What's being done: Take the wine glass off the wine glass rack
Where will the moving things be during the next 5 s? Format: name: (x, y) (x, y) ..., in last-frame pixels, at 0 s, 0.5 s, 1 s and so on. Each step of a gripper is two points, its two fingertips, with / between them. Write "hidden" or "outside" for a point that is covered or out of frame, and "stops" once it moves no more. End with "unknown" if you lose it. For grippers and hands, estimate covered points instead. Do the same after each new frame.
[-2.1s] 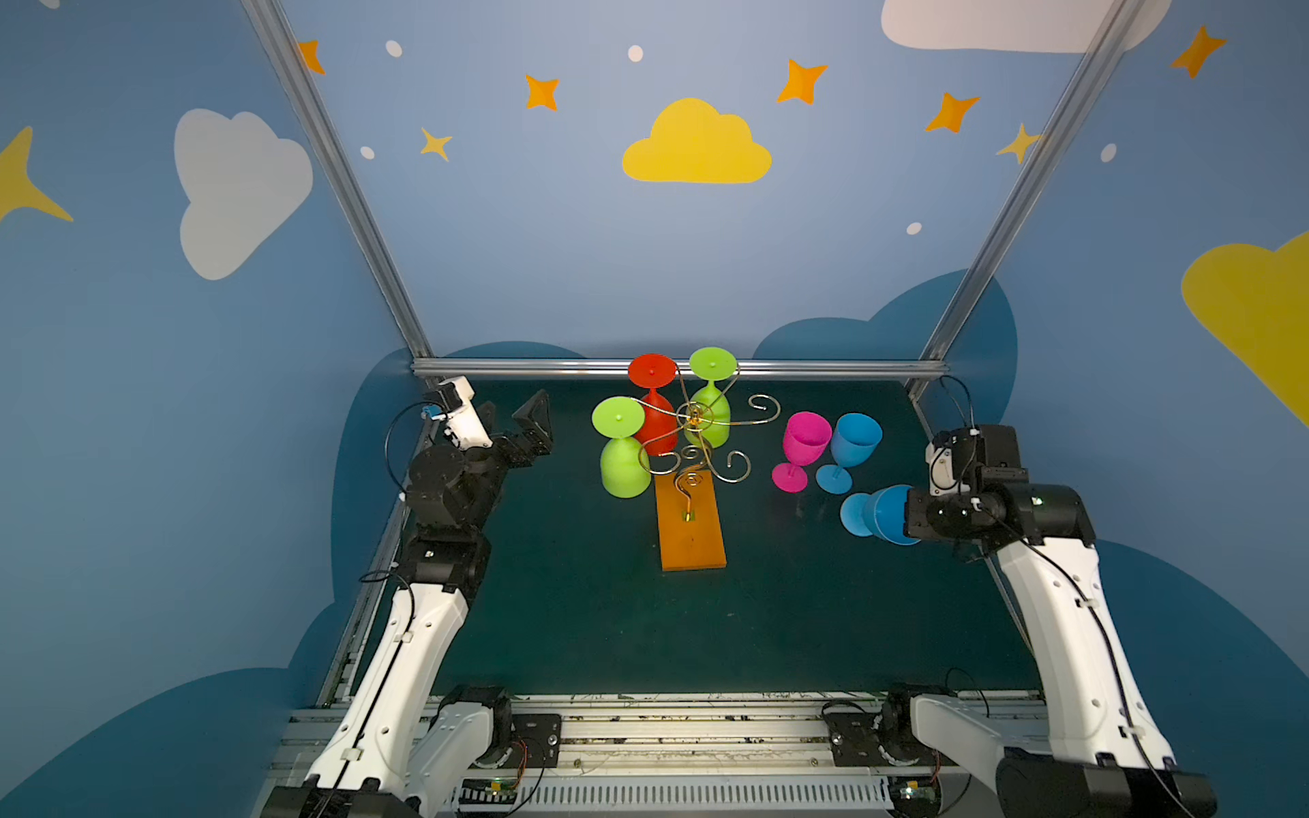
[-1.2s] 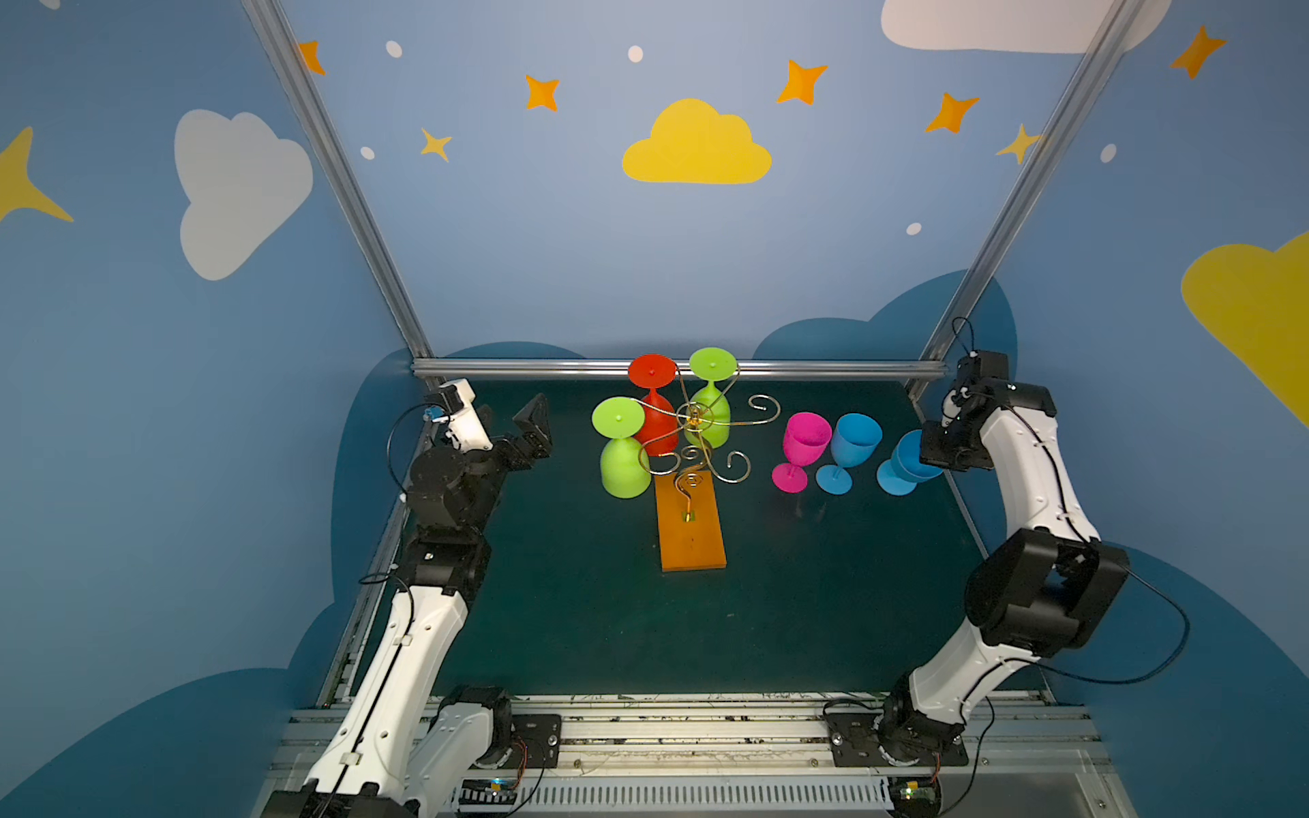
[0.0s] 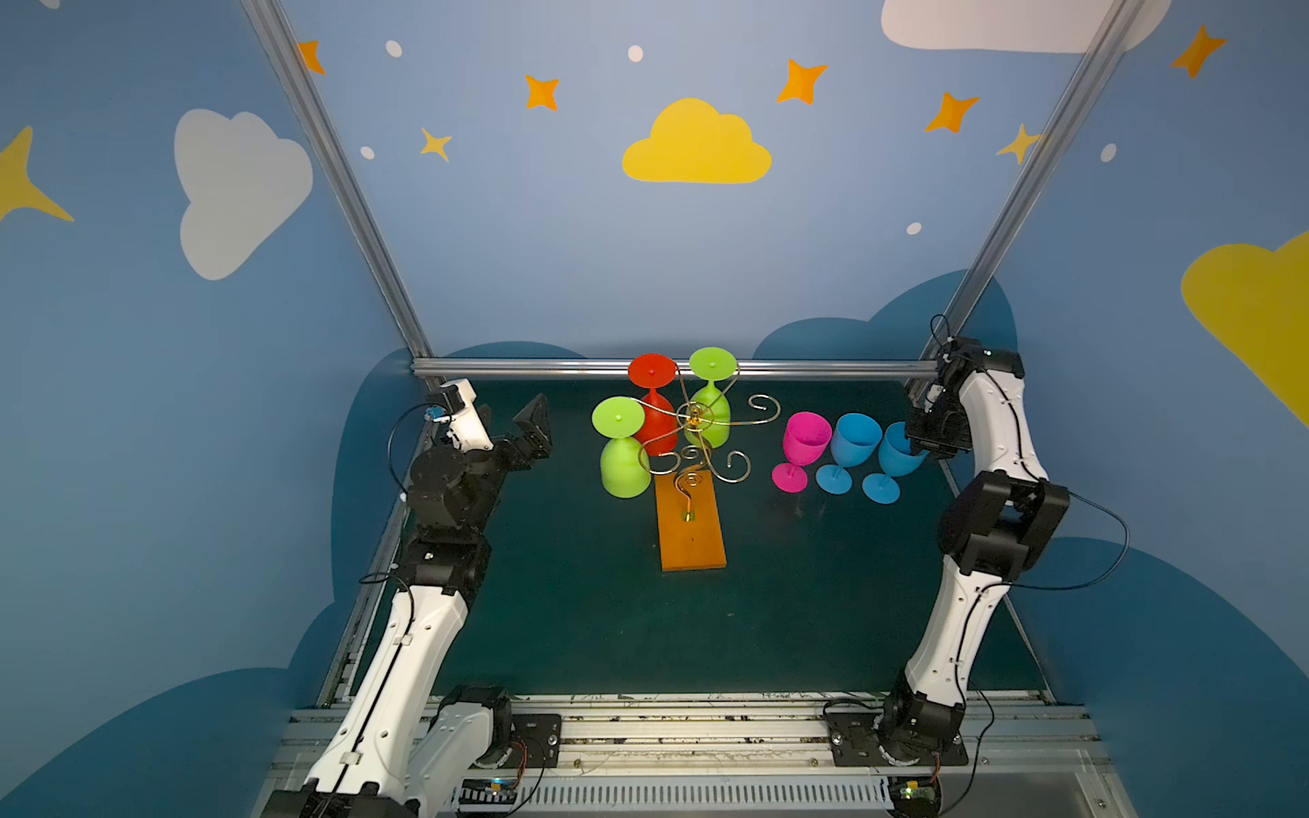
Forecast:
green wine glass: (624, 450) (624, 450) (624, 450) (624, 450) (624, 450) (624, 450) (620, 439) (616, 425) (614, 421) (623, 411) (635, 417)
robot's left gripper: (489, 406)/(541, 398) (489, 408)/(540, 398) (512, 419)/(541, 401) (574, 423)/(582, 410) (603, 434)/(610, 426) (610, 430)/(614, 425) (612, 421)/(613, 419) (602, 414)/(602, 413) (600, 407)/(600, 407) (611, 395)/(611, 395) (628, 400)/(628, 400)
robot's right gripper: (912, 454)/(927, 458) (935, 422)/(957, 430) (903, 439)/(937, 450) (865, 471)/(891, 478) (856, 481)/(883, 485) (862, 483)/(890, 485) (862, 483)/(889, 485) (864, 485)/(891, 487) stops

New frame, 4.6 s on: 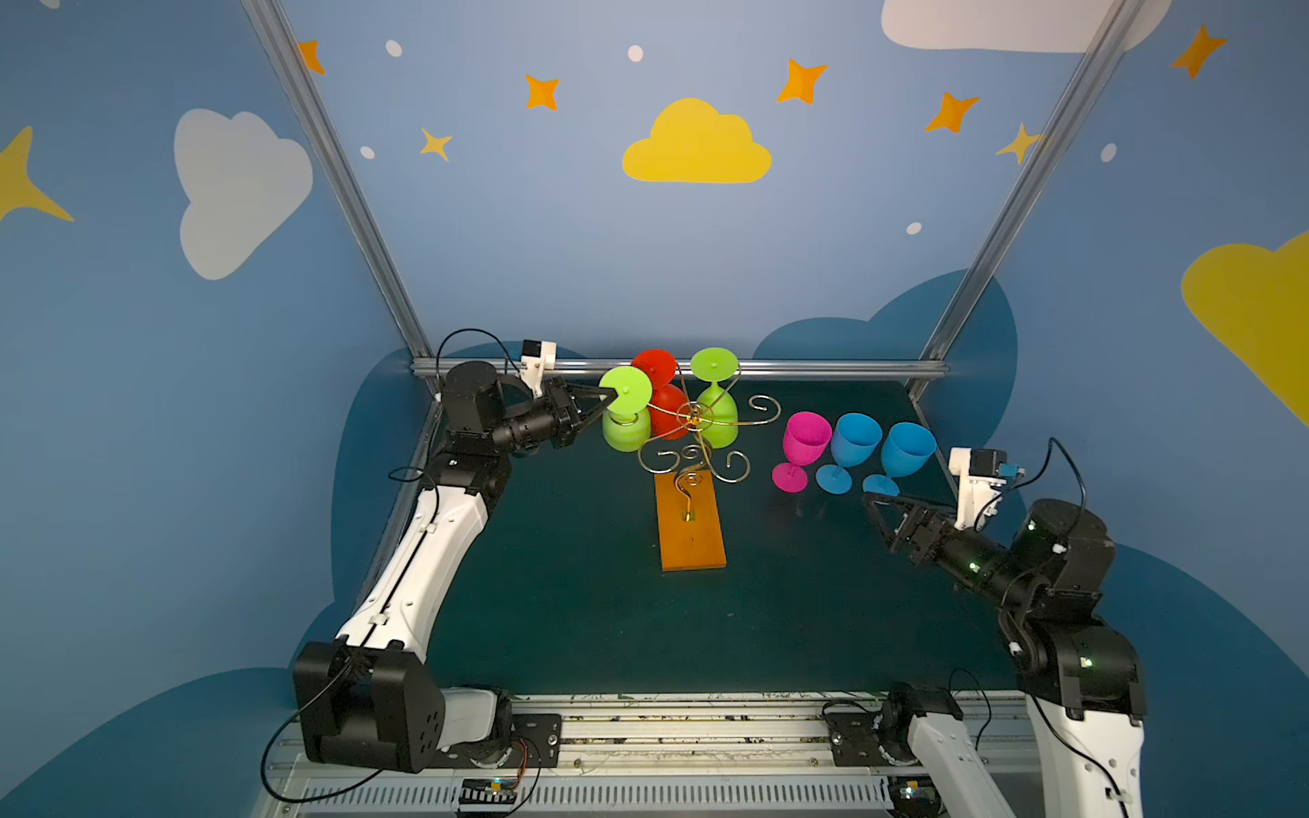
green wine glass: (626, 409) (639, 420) (628, 435) (589, 433) (572, 384) (631, 333) (717, 368) (746, 395) (752, 403) (754, 403) (795, 413)
robot's left gripper: (614, 394)/(614, 394) (629, 404)/(629, 404) (627, 421)/(627, 421) (569, 438)/(569, 438) (517, 350)/(517, 350) (602, 321)/(602, 321) (702, 348)/(702, 348) (715, 370)/(715, 370) (721, 378)/(721, 378) (720, 376)/(720, 376) (706, 370)/(711, 365)
robot's right gripper: (866, 494)/(895, 497) (866, 494)/(895, 497) (866, 494)/(894, 497) (867, 495)/(895, 497) (866, 485)/(894, 485) (860, 451)/(887, 439) (798, 438)/(826, 403) (760, 438)/(790, 392) (734, 433)/(763, 385) (735, 432)/(758, 395) (774, 445)/(803, 416)

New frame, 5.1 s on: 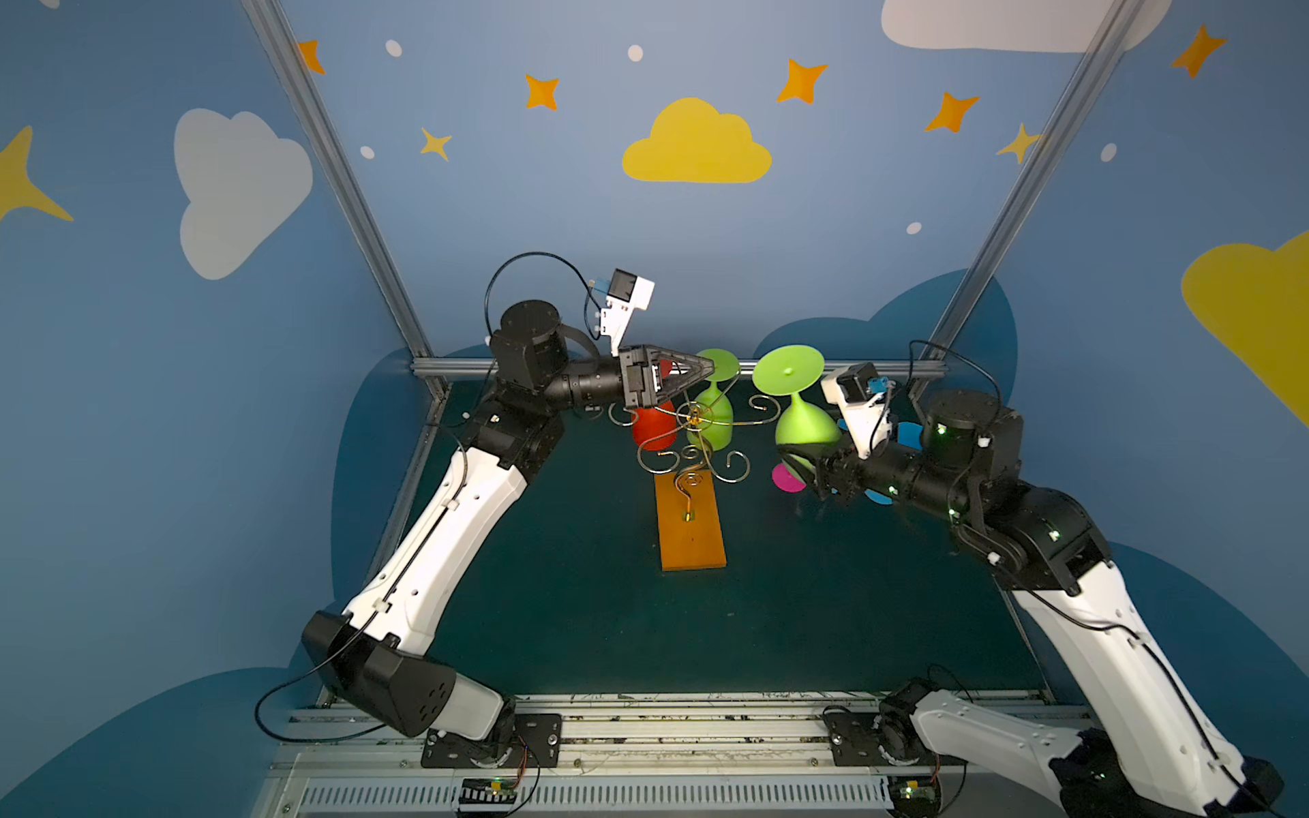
green wine glass: (802, 415) (787, 432) (773, 449) (767, 454) (771, 435) (766, 420) (765, 429) (781, 423) (847, 486) (858, 521) (825, 510)
robot's left gripper: (702, 366)/(711, 368) (705, 369)/(720, 401) (727, 378)/(736, 406) (729, 385)/(730, 388) (707, 386)/(707, 386) (693, 378)/(693, 378) (698, 388)/(698, 388) (666, 368)/(703, 399) (552, 358)/(609, 371) (498, 396)/(550, 390) (491, 406)/(539, 396)
robot's right gripper: (780, 447)/(811, 420) (788, 461)/(819, 439) (757, 473)/(785, 449) (747, 475)/(774, 453) (763, 471)/(796, 439) (834, 472)/(864, 444) (800, 431)/(818, 420) (817, 418)/(817, 418) (906, 475)/(906, 475) (887, 516)/(887, 515) (852, 502)/(852, 502)

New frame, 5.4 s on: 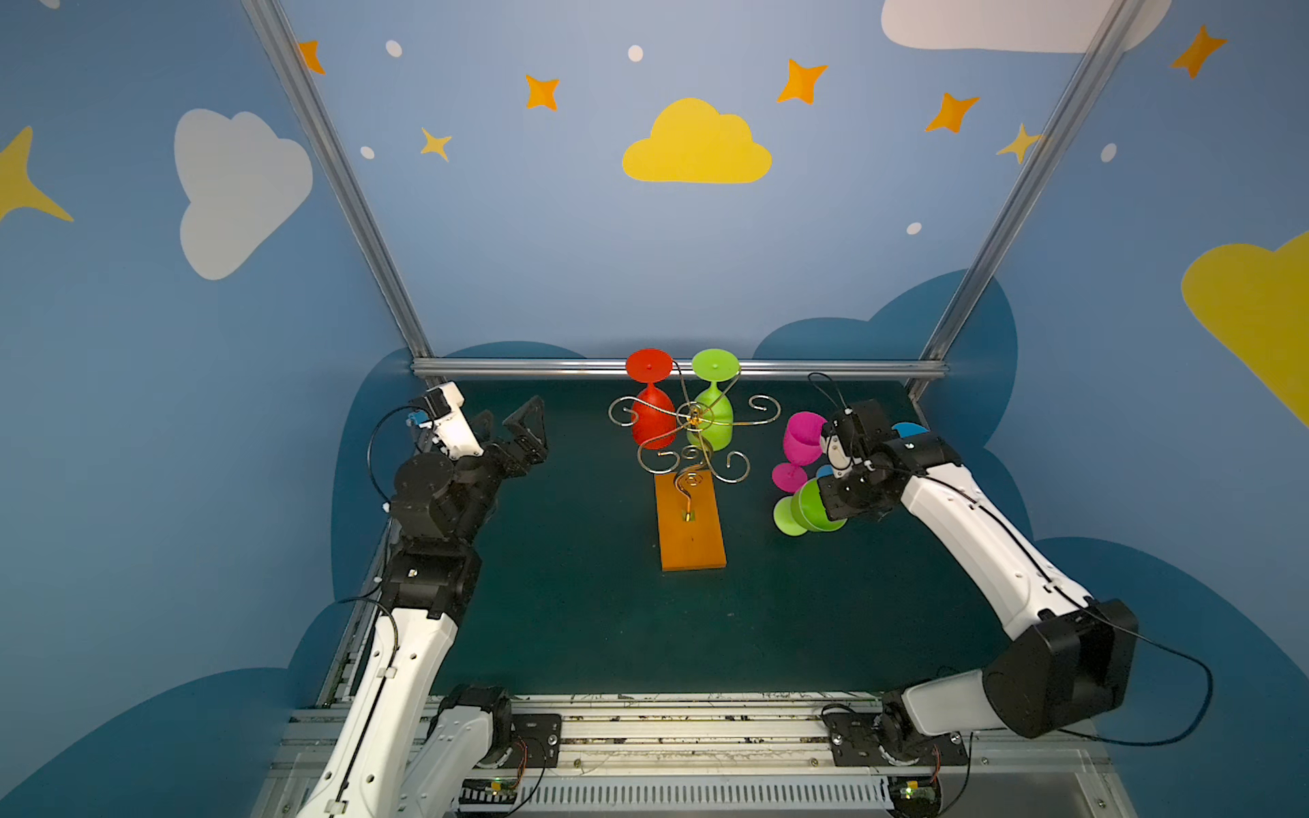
red wine glass: (652, 405) (652, 405) (652, 405) (652, 405) (652, 405) (651, 404) (651, 399) (652, 387) (654, 378) (663, 378) (661, 393)
robot's left gripper: (491, 412)/(537, 400) (485, 414)/(531, 401) (485, 413)/(530, 397) (538, 371)/(561, 355) (594, 365)/(606, 351) (625, 370)/(635, 359) (638, 364)/(642, 360) (641, 357)/(641, 357) (637, 345)/(637, 345) (650, 345)/(650, 345) (652, 365)/(652, 365)
robot's right gripper: (838, 502)/(839, 502) (827, 496)/(828, 496) (808, 485)/(844, 483) (844, 467)/(886, 467) (849, 481)/(888, 478) (852, 488)/(892, 486) (855, 491)/(895, 488) (856, 492)/(896, 489) (859, 495)/(899, 492) stops

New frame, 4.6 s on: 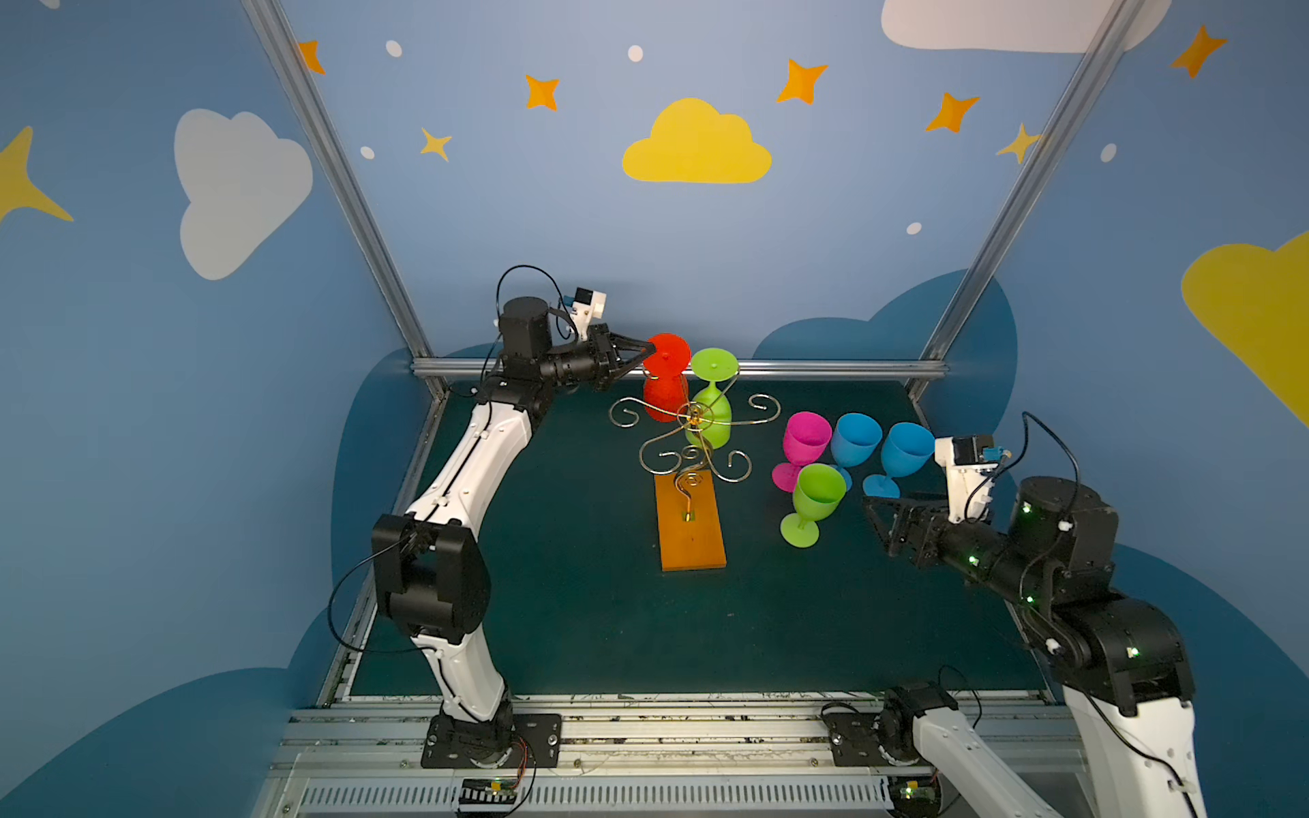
red wine glass: (665, 378) (661, 397) (625, 385) (641, 329) (693, 297) (733, 346) (762, 382) (768, 390) (771, 389) (806, 396) (826, 423)
robot's left gripper: (652, 349)/(652, 349) (648, 367)/(648, 367) (611, 360)/(611, 360) (596, 285)/(596, 285) (663, 268)/(663, 268) (720, 328)/(720, 328) (736, 340)/(736, 340) (742, 351)/(742, 351) (742, 348)/(742, 348) (736, 353)/(736, 346) (725, 359)/(740, 390)
robot's right gripper: (863, 498)/(904, 495) (866, 502)/(906, 498) (868, 505)/(908, 501) (868, 503)/(909, 499) (852, 456)/(889, 438) (822, 433)/(858, 391) (779, 423)/(812, 370) (753, 419)/(783, 369) (750, 412)/(778, 370) (782, 419)/(816, 386) (813, 456)/(850, 433)

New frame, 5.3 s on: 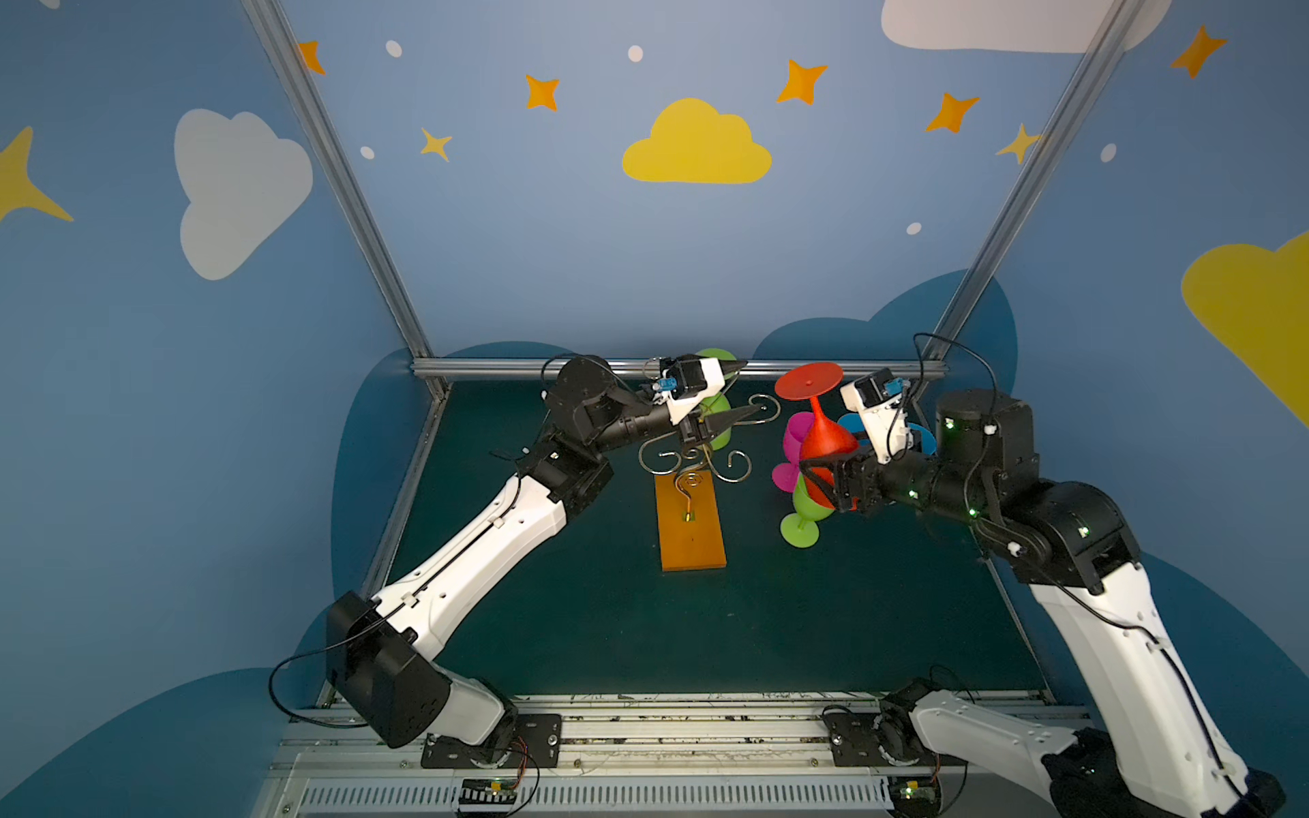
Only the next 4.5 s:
red wine glass: (824, 446) (806, 456) (802, 455) (802, 450) (803, 442) (806, 442) (808, 444) (838, 450) (880, 479) (890, 548)
robot's left gripper: (745, 364)/(758, 401) (759, 375)/(767, 403) (763, 383)/(764, 388) (747, 392)/(747, 393) (730, 399)/(730, 399) (730, 399)/(730, 399) (734, 405)/(734, 405) (710, 377)/(737, 411) (599, 334)/(651, 356) (513, 357)/(564, 355)
robot's right gripper: (803, 464)/(837, 442) (783, 471)/(814, 450) (775, 471)/(807, 451) (786, 464)/(821, 440) (837, 466)/(872, 436) (863, 476)/(889, 459) (842, 449)/(845, 446) (851, 440)/(851, 440) (920, 478)/(920, 478) (921, 550)/(921, 550)

